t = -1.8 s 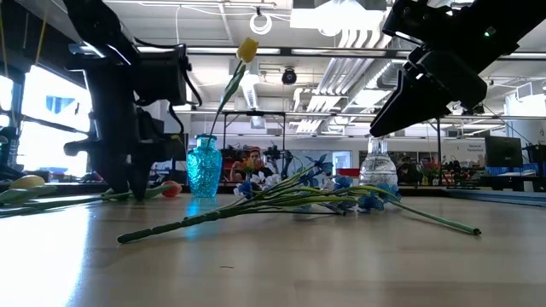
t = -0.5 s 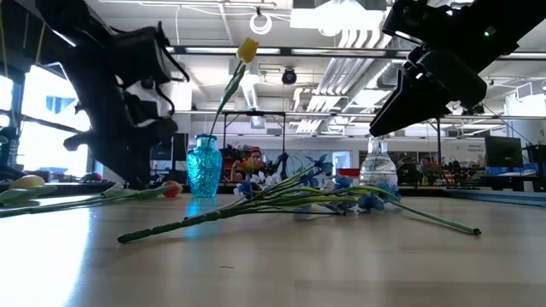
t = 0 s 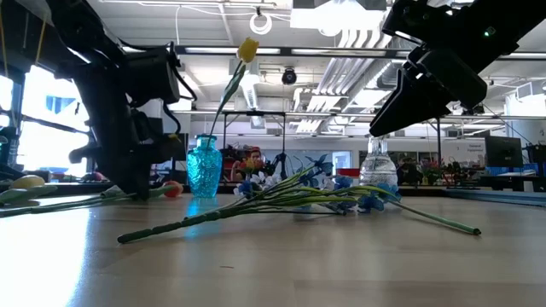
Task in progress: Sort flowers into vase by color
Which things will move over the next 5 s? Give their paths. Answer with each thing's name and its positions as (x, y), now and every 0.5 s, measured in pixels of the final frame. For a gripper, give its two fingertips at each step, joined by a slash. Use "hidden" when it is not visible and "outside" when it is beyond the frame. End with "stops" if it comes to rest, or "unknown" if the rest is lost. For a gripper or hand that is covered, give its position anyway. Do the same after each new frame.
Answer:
red tulip: (130, 194) (147, 174) (164, 120) (178, 84) (201, 45) (235, 62) (245, 89) (246, 96) (247, 104) (248, 110) (248, 111)
blue glass vase: (204, 167) (207, 167) (225, 168) stops
yellow tulip: (226, 101) (229, 101) (253, 109) stops
robot's left gripper: (137, 199)/(142, 199) (146, 178)/(147, 178) (174, 116)/(174, 116) (200, 65)/(200, 65) (207, 21)/(207, 21) (245, 51)/(245, 51) (251, 81)/(252, 80) (241, 92)/(245, 90) (222, 118)/(226, 117) (231, 140)/(239, 143) (226, 132)/(237, 137)
robot's right gripper: (370, 132)/(371, 125) (370, 132)/(371, 126) (373, 134)/(371, 131) (321, 102)/(321, 102) (281, 107)/(281, 107) stops

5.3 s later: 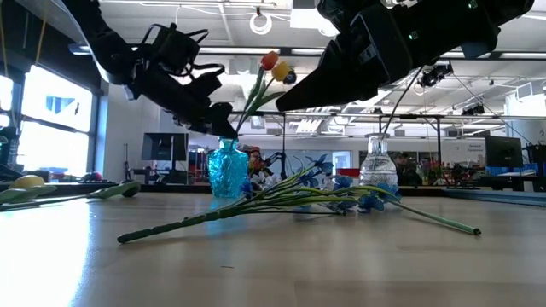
red tulip: (248, 112) (248, 112) (250, 112) (250, 114) (218, 119) (198, 116) (196, 113) (190, 109) stops
blue glass vase: (228, 168) (229, 168) (231, 169) (232, 169) (186, 166) (173, 166) stops
yellow tulip: (253, 113) (253, 113) (255, 114) (251, 118) (224, 122) (203, 119) (201, 115) (196, 107) (192, 103) stops
robot's left gripper: (224, 136)/(236, 138) (227, 140)/(237, 141) (230, 144)/(240, 146) (230, 144)/(238, 146) (189, 142)/(197, 148) (168, 141)/(177, 146) (168, 145)/(182, 149) (164, 137)/(178, 141) (164, 135)/(178, 137) (163, 115)/(175, 115) (184, 69)/(190, 61)
robot's right gripper: (278, 106)/(278, 106) (278, 106)/(278, 106) (278, 106)/(278, 106) (278, 106)/(278, 106) (279, 107)/(279, 107) (279, 108)/(279, 108) (279, 108)/(279, 108) (279, 107)/(279, 107) (279, 107)/(279, 107) (283, 111)/(283, 111) (374, 115)/(374, 115)

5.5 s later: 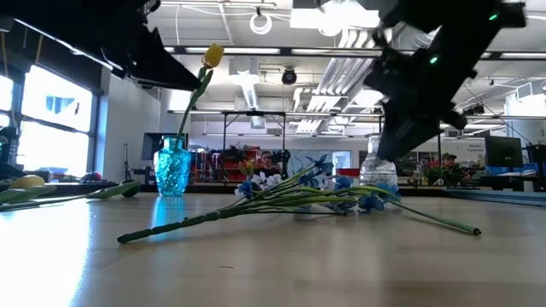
black tulip: (413, 211) (413, 211) (419, 212) (386, 137) (365, 86) (360, 72) (355, 58) (363, 73) (373, 81) (383, 85) (390, 98)
robot's left gripper: (195, 88)/(201, 86) (197, 111)/(201, 115) (197, 111)/(202, 116) (197, 113)/(201, 117) (196, 113)/(201, 117) (196, 113)/(201, 117) (196, 113)/(201, 117) (196, 113)/(201, 117) (196, 113)/(201, 117) (198, 116)/(202, 119) (200, 118)/(204, 122)
robot's right gripper: (379, 157)/(387, 158) (367, 191)/(380, 192) (370, 203)/(377, 203) (337, 132)/(337, 132) outside outside (342, 16)/(342, 16) (358, 34)/(359, 34) (361, 41)/(377, 43) (376, 30)/(393, 32) outside/(373, 4)

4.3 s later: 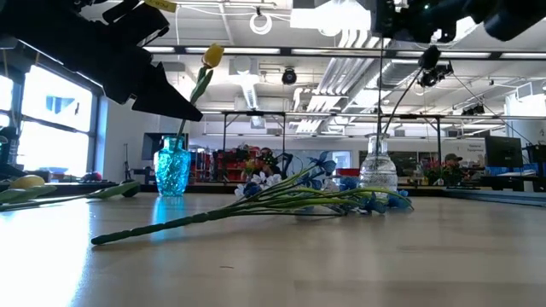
black tulip: (381, 79) (387, 93) (390, 98) stops
blue flower bunch: (282, 201) (282, 201) (282, 201) (282, 201) (282, 201) (282, 201) (282, 201) (282, 199) (282, 197) (292, 188) (273, 207)
white flower bunch: (292, 191) (292, 191) (292, 191) (292, 191) (292, 191) (292, 191) (292, 191) (288, 177) (283, 162) (300, 90) (292, 44)
robot's left gripper: (196, 113)/(201, 117) (200, 118)/(204, 122) (200, 118)/(204, 121) (203, 119)/(211, 117) (201, 132)/(214, 125) (201, 131)/(216, 126) (202, 131)/(216, 126) (202, 131)/(216, 126) (202, 132)/(215, 127) (208, 125)/(221, 120) (274, 79)/(285, 67)
robot's right gripper: (373, 32)/(391, 35) (371, 22)/(386, 25) outside (308, 44)/(312, 61) (289, 136)/(307, 145) (294, 162)/(313, 168) (294, 188)/(312, 192) (300, 201)/(310, 202) (291, 165)/(292, 165) (307, 94)/(307, 94) (290, 44)/(290, 44)

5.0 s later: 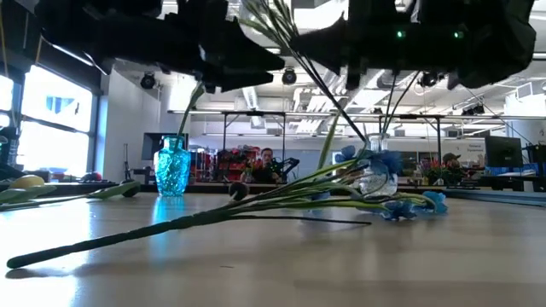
white flower bunch: (292, 44) (284, 20) (273, 15) (259, 23) (245, 31) (206, 25) (186, 33) (194, 19) (194, 21) (188, 53) (186, 68)
robot's left gripper: (274, 79)/(285, 67) (297, 45)/(302, 25) (302, 32)/(303, 23) (303, 34)/(303, 33) (272, 82)/(272, 82) (192, 58)/(192, 58) (161, 86)/(161, 86) (215, 20)/(215, 20) (175, 52)/(175, 52) (183, 81)/(183, 81) (180, 95)/(181, 95)
robot's right gripper: (290, 44)/(290, 44) (282, 16)/(282, 16) (280, 5)/(280, 5) (278, 0)/(278, 1) outside outside outside outside outside stops

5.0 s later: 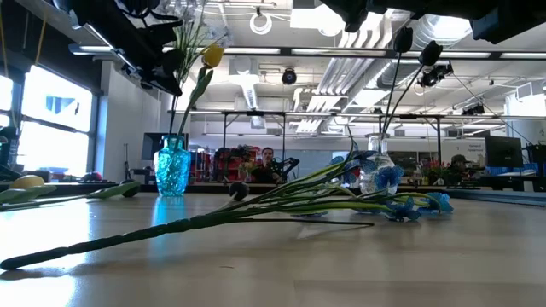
white flower bunch: (186, 68) (187, 96) stops
black tulip: (222, 207) (222, 207) (222, 207) (222, 207) (222, 207) (211, 206) (183, 202) (201, 156) (237, 87) (238, 67) (237, 68)
robot's left gripper: (180, 95)/(181, 95) (168, 92)/(176, 93) (144, 70)/(153, 67) (123, 76)/(127, 67) (184, 116)/(191, 108) (235, 169)/(248, 169) (233, 204)/(242, 205) (253, 170)/(254, 170) (292, 38)/(292, 38) (285, 20)/(285, 20) (285, 21)/(285, 21)
robot's right gripper: outside outside outside (309, 18)/(302, 40) (318, 97)/(325, 115) (311, 99)/(319, 116) (311, 98)/(318, 115) (316, 102)/(318, 117) (279, 37)/(284, 55) outside outside

